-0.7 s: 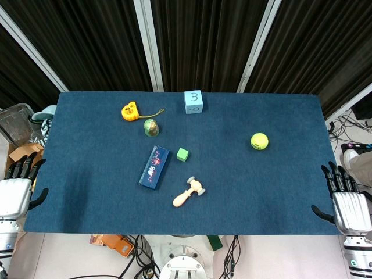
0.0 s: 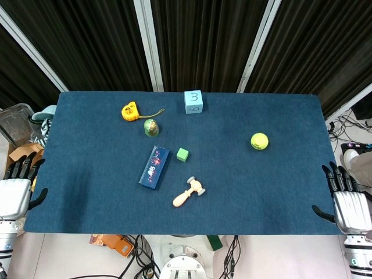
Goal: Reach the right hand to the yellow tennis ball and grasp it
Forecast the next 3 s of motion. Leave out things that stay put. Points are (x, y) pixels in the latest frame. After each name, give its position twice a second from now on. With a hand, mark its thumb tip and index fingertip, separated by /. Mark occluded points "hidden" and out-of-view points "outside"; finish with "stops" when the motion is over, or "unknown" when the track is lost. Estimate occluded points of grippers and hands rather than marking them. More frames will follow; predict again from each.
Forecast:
yellow tennis ball: (259, 141) (259, 141) (259, 141) (259, 141) (259, 141) (253, 133) (245, 123)
right robot hand: (313, 206)/(323, 166) (303, 194)/(307, 153) (290, 162)/(291, 124) (276, 153)/(277, 119) (262, 153)/(261, 124) (250, 144)/(249, 122) (242, 134)/(242, 112)

